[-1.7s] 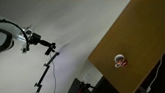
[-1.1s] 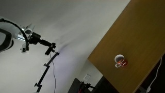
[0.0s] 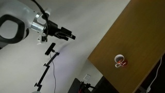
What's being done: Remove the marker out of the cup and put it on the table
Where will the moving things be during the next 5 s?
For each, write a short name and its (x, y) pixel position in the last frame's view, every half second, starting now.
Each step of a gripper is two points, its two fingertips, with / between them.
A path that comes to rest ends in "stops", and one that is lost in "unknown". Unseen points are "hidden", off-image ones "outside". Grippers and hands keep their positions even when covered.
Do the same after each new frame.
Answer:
gripper: (75, 38)/(68, 39) (90, 42)/(82, 44) (99, 49)/(90, 50) (101, 52)/(93, 52) (104, 54)/(95, 54) (110, 56)/(100, 56) (114, 57)/(105, 57) (117, 58)/(108, 58) (118, 61)/(111, 60) (119, 63)/(112, 62) (121, 63)/(114, 62)

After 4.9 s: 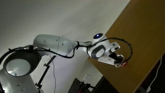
orange marker: (121, 61) (121, 61) (121, 61) (121, 61) (121, 59) (121, 58) (121, 56) (117, 52) (113, 48) (111, 47) (111, 48)
gripper: (120, 63)/(114, 62) (121, 64)/(115, 62) (120, 63)/(116, 62) (120, 63)/(117, 62) (119, 63)/(118, 63) (119, 62)/(118, 62) (117, 59)/(115, 59) (113, 56)/(111, 56) (111, 50)/(109, 50) (109, 48)/(108, 48) (110, 50)/(109, 50)

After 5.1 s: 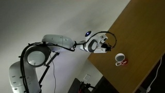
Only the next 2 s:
orange marker: (111, 48) (115, 49) (118, 50) stops
gripper: (110, 50)/(109, 50) (115, 52)/(113, 52) (117, 52)/(113, 52) (118, 49)/(111, 50) (117, 48)/(109, 49)

